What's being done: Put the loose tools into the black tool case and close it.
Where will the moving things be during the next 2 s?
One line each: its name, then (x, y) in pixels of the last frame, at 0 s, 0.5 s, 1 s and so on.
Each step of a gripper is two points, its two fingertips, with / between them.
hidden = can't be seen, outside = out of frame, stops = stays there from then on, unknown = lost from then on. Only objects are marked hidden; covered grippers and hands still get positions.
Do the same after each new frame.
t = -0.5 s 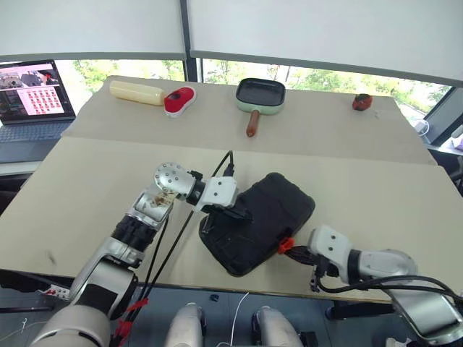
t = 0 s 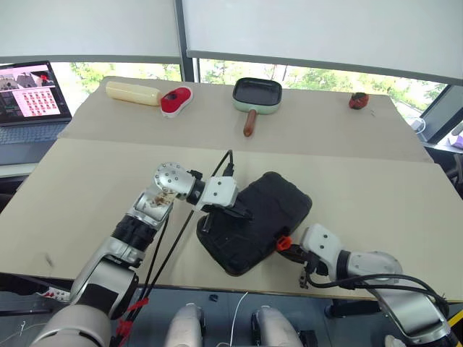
black tool case: (255, 223) (244, 215) stops
left gripper: (252, 216)/(251, 219) (258, 216)/(257, 219) (257, 215)/(255, 218) (255, 215)/(253, 218) (229, 197)/(229, 213)
right gripper: (276, 246)/(275, 249) (275, 223)/(275, 226) (291, 241)/(291, 243) (279, 217)/(278, 219) (309, 226)/(302, 241)

